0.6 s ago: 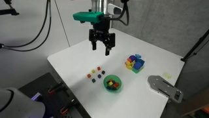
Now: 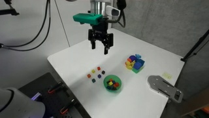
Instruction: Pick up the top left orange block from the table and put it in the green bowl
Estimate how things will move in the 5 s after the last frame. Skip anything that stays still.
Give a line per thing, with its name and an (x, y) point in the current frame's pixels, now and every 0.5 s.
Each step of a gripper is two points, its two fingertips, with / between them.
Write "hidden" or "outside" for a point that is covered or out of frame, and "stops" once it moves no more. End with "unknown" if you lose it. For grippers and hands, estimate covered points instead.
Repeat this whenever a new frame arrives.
red-orange block: (99, 69) (99, 69) (99, 69) (99, 69) (99, 69) (99, 69) (99, 69) (99, 69) (98, 69) (99, 66) (102, 63)
gripper: (105, 54)/(94, 50) (101, 51)/(91, 46) (97, 52)/(90, 47) (97, 57)/(92, 51) (96, 60)/(91, 55) (98, 63)/(93, 59) (101, 66)/(97, 61) (101, 70)/(98, 65) (101, 71)/(98, 67) (100, 69)/(99, 67) (102, 63)/(101, 61)

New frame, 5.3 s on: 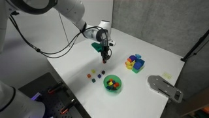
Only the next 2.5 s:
red-orange block: (104, 62) (112, 69) (112, 81) (112, 87) stops
gripper: (105, 63)/(104, 61) (114, 70)/(112, 68) (116, 78)/(113, 75) (117, 74)/(110, 68) (114, 59)/(105, 54) (104, 51)/(94, 45)

